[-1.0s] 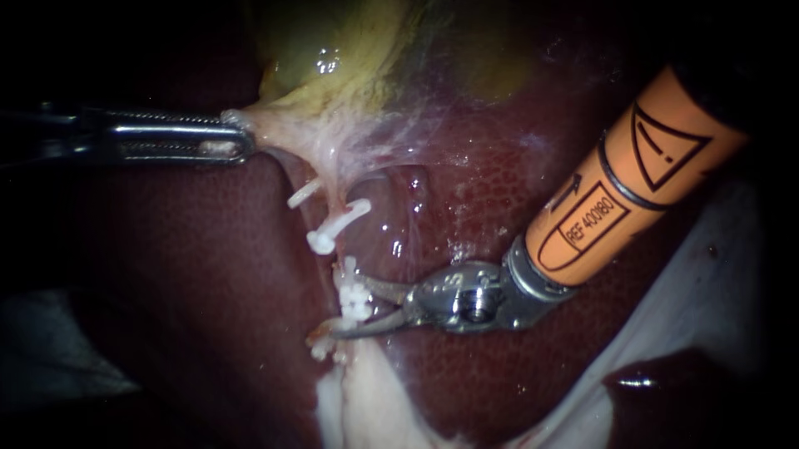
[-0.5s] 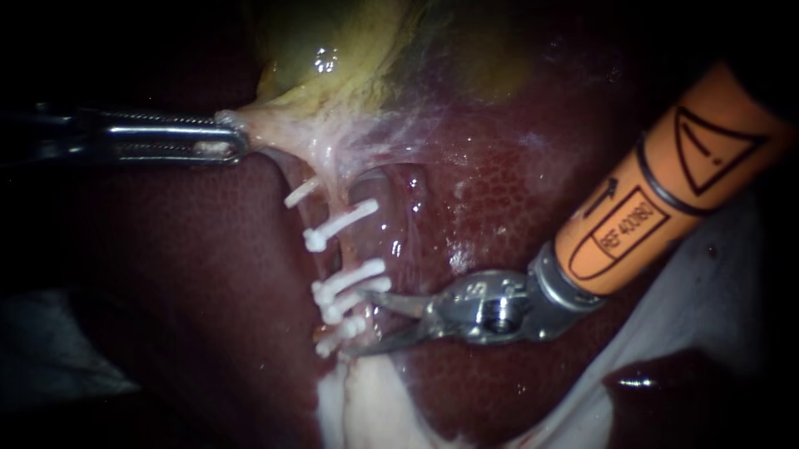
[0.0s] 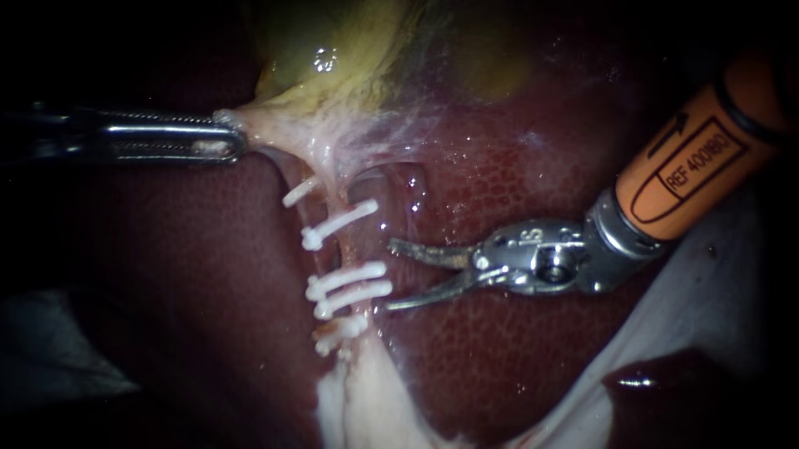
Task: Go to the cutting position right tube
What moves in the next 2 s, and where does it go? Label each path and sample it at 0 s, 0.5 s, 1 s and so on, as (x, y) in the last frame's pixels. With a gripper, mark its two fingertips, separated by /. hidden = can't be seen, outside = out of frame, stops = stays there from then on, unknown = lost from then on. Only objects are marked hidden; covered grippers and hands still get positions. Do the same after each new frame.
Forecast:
right gripper: (390, 243)/(382, 308) (373, 211)/(373, 264) (358, 229)/(341, 278) (325, 246)/(320, 296) (273, 251)/(282, 302)

